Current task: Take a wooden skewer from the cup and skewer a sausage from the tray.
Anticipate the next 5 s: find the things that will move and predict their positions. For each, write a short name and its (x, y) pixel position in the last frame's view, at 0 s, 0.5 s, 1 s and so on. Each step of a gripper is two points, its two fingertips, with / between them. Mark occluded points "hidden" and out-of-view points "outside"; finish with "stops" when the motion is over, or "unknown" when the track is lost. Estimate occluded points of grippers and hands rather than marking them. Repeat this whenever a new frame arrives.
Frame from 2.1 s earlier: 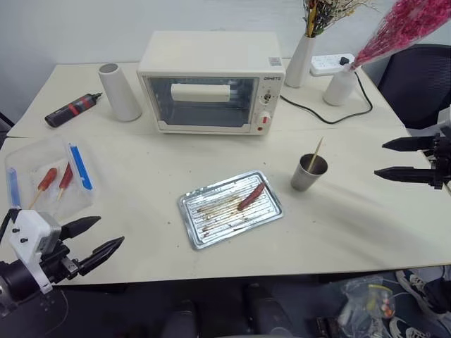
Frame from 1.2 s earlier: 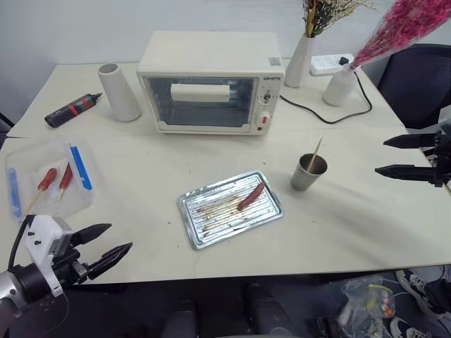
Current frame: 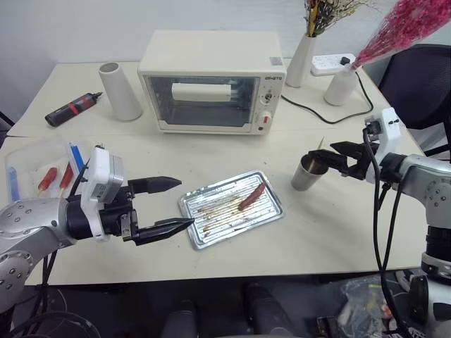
wooden skewer: (312, 161) (312, 160) (310, 140) (292, 85) (269, 93) (245, 100) (237, 102) (244, 105) stops
left gripper: (182, 182)/(195, 220) (188, 177)/(201, 214) (190, 165)/(206, 201) (200, 137)/(222, 169) (209, 121)/(233, 148) (218, 104)/(244, 127) (225, 111)/(241, 124) (235, 108)/(240, 114) (233, 106)/(240, 115) (229, 103)/(242, 120) (231, 109)/(235, 115)
right gripper: (330, 145)/(308, 153) (317, 144)/(311, 147) (317, 121)/(314, 123) (311, 51)/(308, 54) (286, 64)/(283, 68) (261, 77)/(259, 82) (254, 78)/(252, 82) (259, 84)/(256, 89) stops

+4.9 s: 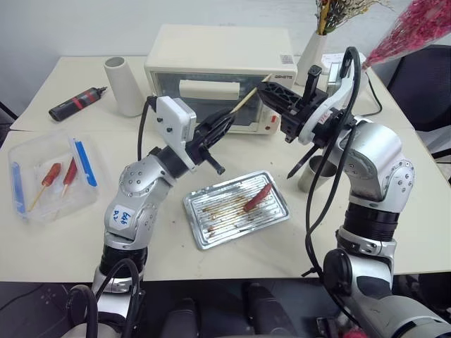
wooden skewer: (241, 104) (228, 112) (204, 138) (194, 175) (187, 196) (187, 192) (190, 199) (185, 203) (196, 203) (203, 204) (173, 194)
red sausage: (257, 198) (257, 198) (257, 198) (257, 198) (256, 198) (254, 200) (254, 199) (246, 180) (244, 188) (242, 195) (242, 195)
left gripper: (231, 109)/(235, 115) (218, 117)/(222, 123) (193, 143)/(197, 148) (183, 177)/(186, 182) (178, 196)/(180, 202) (178, 193)/(179, 199) (178, 201)/(180, 206) (172, 204)/(174, 208) (184, 202)/(185, 207) (191, 201)/(192, 206) (165, 193)/(167, 198)
right gripper: (259, 82)/(256, 86) (262, 93)/(258, 97) (263, 125)/(263, 134) (256, 163)/(264, 184) (248, 190)/(261, 215) (248, 199)/(254, 210) (247, 197)/(252, 205) (244, 175)/(247, 184) (240, 183)/(245, 192) (237, 189)/(243, 199) (238, 186)/(254, 211)

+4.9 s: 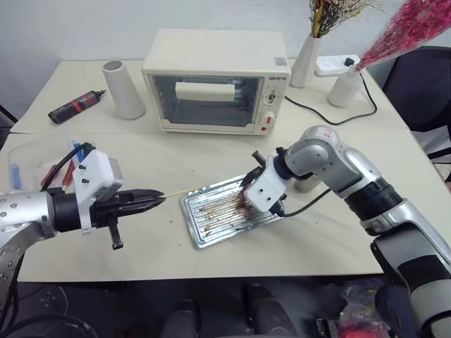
wooden skewer: (173, 194) (173, 192) (172, 189) (174, 188) (179, 193) (186, 199) (191, 193) (191, 189) stops
red sausage: (242, 195) (240, 194) (240, 194) (241, 195) (247, 181) (249, 171) (242, 178) (242, 179) stops
left gripper: (164, 194)/(166, 199) (167, 191)/(169, 196) (165, 189)/(167, 194) (166, 187)/(168, 192) (169, 193)/(171, 198) (174, 198)/(176, 203) (180, 192)/(181, 197) (180, 187)/(182, 193) stops
right gripper: (240, 186)/(256, 212) (231, 187)/(246, 206) (233, 191)/(241, 207) (234, 194)/(239, 204) (238, 181)/(242, 188) (239, 171)/(242, 178) (232, 177)/(235, 185) (231, 177)/(234, 186) (228, 178)/(231, 187) stops

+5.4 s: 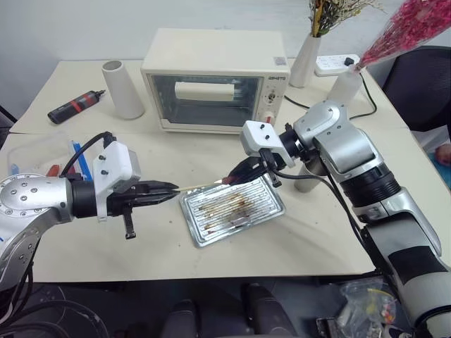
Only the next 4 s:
wooden skewer: (190, 188) (191, 186) (194, 185) (193, 185) (191, 187) (87, 162) (49, 170) (59, 192) (58, 194)
red sausage: (239, 177) (237, 177) (235, 177) (232, 176) (230, 176) (103, 140) (62, 149) (72, 173) (70, 175)
left gripper: (178, 187)/(180, 192) (179, 185)/(180, 190) (181, 183)/(183, 188) (181, 184)/(183, 189) (180, 185)/(182, 191) (80, 173)/(83, 176) (41, 180)/(47, 182) (17, 184)/(60, 182) (0, 237)/(25, 234)
right gripper: (228, 176)/(230, 185) (225, 177)/(228, 186) (224, 176)/(227, 185) (221, 169)/(226, 184) (217, 161)/(225, 183) (228, 119)/(231, 152) (232, 118)/(234, 154) (240, 104)/(238, 139) (335, 139)/(333, 165)

